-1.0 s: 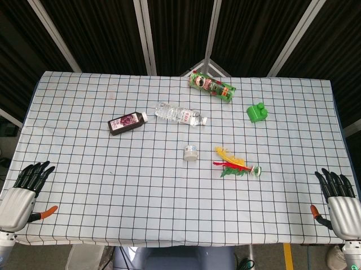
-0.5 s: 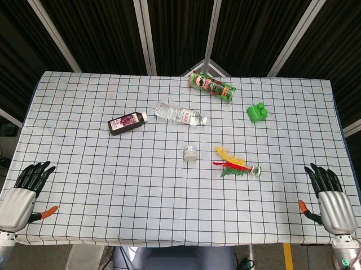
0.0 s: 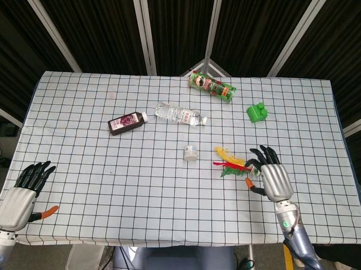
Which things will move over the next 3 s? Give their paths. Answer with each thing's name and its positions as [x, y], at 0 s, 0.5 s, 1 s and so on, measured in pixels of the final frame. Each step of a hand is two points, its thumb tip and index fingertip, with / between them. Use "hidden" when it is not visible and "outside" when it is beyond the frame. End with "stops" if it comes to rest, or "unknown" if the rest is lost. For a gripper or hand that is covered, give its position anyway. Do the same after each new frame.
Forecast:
colorful feather shuttlecock: [237, 165] [237, 165] [237, 165] [232, 167] [215, 169] [238, 165] [249, 163]
right robot hand: [246, 178]/[246, 166] [213, 174]/[213, 163] [214, 167]/[214, 164] [213, 169]/[212, 167] [231, 160]/[230, 158] [249, 163]/[246, 157] [261, 165]/[265, 139]

